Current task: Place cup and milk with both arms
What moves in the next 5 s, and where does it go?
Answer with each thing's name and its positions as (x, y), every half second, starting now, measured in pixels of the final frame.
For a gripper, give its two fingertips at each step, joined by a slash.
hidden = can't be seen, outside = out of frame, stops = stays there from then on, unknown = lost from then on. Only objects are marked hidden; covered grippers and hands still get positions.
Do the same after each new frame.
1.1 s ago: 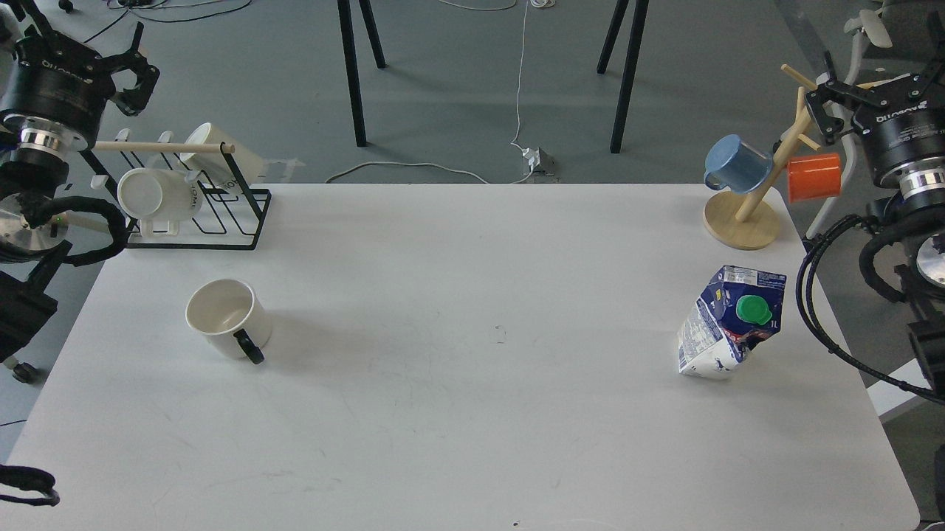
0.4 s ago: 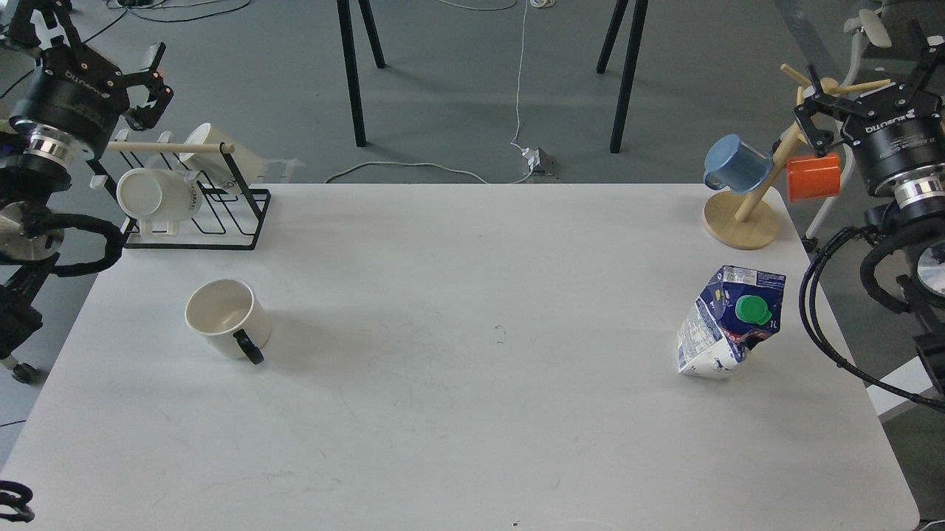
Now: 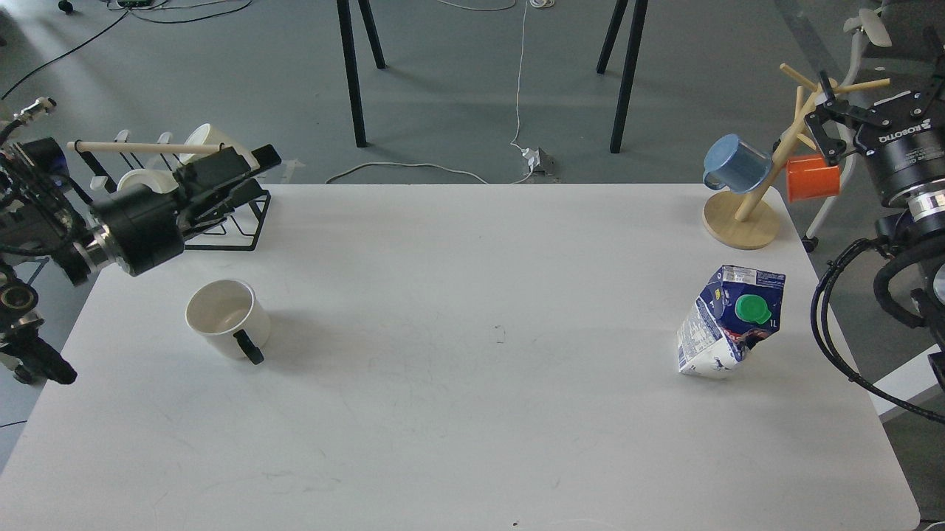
white mug with black handle: (229, 319) (229, 319) (254, 307) (301, 285) (442, 320) (514, 342) (527, 348) stops
robot's left gripper: (271, 174)/(253, 203) (210, 299)/(175, 285) (193, 312)/(192, 311) (249, 270)/(247, 270) (438, 288)/(437, 286) (510, 322)/(506, 317) (530, 328)/(499, 296) (440, 71)/(423, 116) (207, 1)/(267, 60) (161, 20)/(229, 73) (163, 28)/(229, 80)
robot's right gripper: (913, 38)/(819, 76) (907, 37)/(813, 74) (915, 29)/(819, 66) (925, 25)/(827, 62) outside outside outside outside/(864, 87) (933, 283)/(840, 297) (810, 375)/(736, 384) (772, 340)/(705, 348)

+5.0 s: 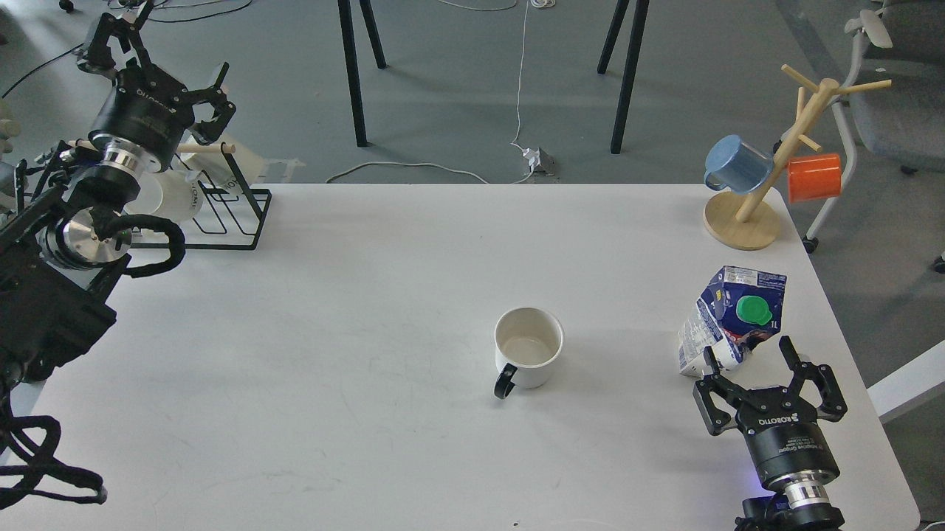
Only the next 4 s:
blue and white milk carton: (731, 322) (698, 322) (654, 322) (609, 323) (584, 327) stops
robot's left gripper: (162, 28)/(229, 80) (159, 28)/(226, 81) (160, 32)/(226, 84) (150, 42)/(215, 94) (151, 44)/(216, 96) (157, 45)/(221, 96) (155, 54)/(218, 104) (160, 59)/(222, 109) (171, 48)/(239, 90)
robot's right gripper: (771, 339)/(706, 347) (756, 329)/(715, 334) (727, 336)/(715, 337) (620, 333)/(609, 336) (607, 340)/(565, 353) (623, 342)/(562, 360) (685, 394)/(622, 419) (881, 184)/(792, 217) outside/(771, 27)

